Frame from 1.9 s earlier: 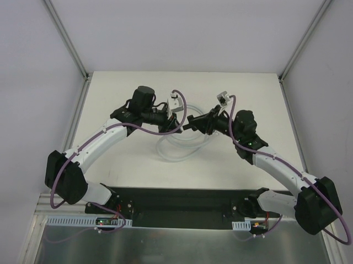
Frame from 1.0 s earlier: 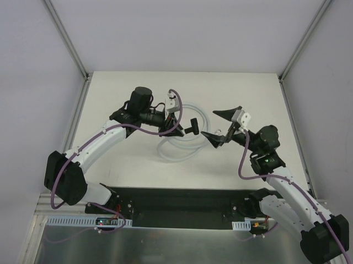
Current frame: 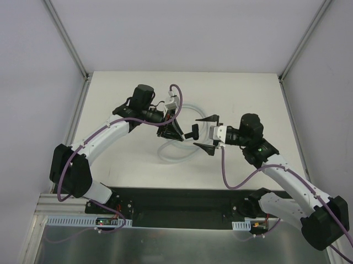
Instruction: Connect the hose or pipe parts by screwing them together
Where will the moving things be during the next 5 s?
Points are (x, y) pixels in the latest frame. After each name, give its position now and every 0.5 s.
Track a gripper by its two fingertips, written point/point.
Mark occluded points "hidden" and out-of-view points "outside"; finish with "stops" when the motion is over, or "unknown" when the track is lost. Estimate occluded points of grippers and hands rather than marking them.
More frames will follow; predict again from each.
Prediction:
black T-shaped fitting: (192, 133) (192, 131) (191, 129) (190, 127) (193, 130) (194, 133) (194, 135) (191, 132) (189, 125) (192, 128) (193, 133)
robot's left gripper: (185, 133)/(185, 136) (185, 134)/(185, 136) (183, 131)/(183, 133) (181, 126)/(182, 129) (183, 127)/(184, 130) (185, 132)/(185, 134) (186, 135)/(186, 137) (183, 132)/(184, 135) (180, 126)/(181, 129) (184, 129)/(185, 132) (185, 135)/(185, 138)
robot's right gripper: (193, 142)/(195, 121) (193, 140)/(194, 127) (190, 132)/(192, 128) (188, 124)/(191, 123) (201, 133)/(210, 117) (199, 144)/(204, 124) (196, 138)/(198, 123) (191, 134)/(192, 129) (189, 124)/(191, 123) (202, 134)/(212, 118) (197, 144)/(202, 123)

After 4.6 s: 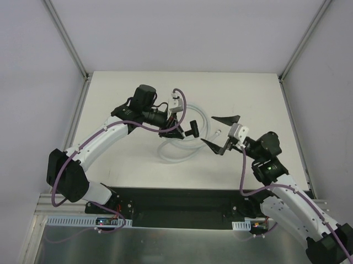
robot's right gripper: (201, 138)/(211, 118) (196, 142)/(200, 122) (193, 137)/(193, 134) (190, 128)/(191, 127) (196, 132)/(205, 118) (201, 142)/(210, 122) (197, 138)/(203, 120) (190, 144)/(191, 130) (192, 143)/(193, 128) (194, 145)/(193, 132) (192, 140)/(191, 130)

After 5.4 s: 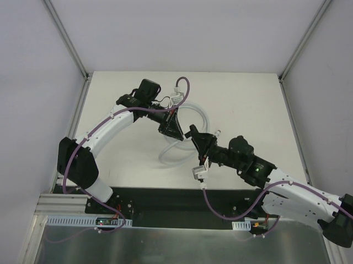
white coiled hose: (186, 134) (186, 134) (185, 134) (187, 132) (190, 129) (193, 126) (192, 126) stops
black T-shaped fitting: (194, 133) (195, 133) (196, 134) hidden hidden hidden hidden hidden (215, 115) stops
robot's left gripper: (184, 134)/(184, 136) (183, 132)/(184, 134) (182, 125)/(183, 128) (168, 107)/(179, 120) (150, 116)/(165, 128) (148, 120)/(163, 132) (148, 119)/(162, 131) (147, 119)/(162, 131) (153, 117)/(167, 132) stops
robot's right gripper: (191, 138)/(191, 134) (190, 138)/(189, 133) (191, 137)/(190, 132) (209, 123)/(210, 119) (230, 123)/(233, 119) (243, 125)/(245, 123) (237, 127)/(249, 118) (232, 119)/(253, 112) (228, 132)/(244, 131) (224, 138)/(238, 137) (224, 137)/(237, 137)

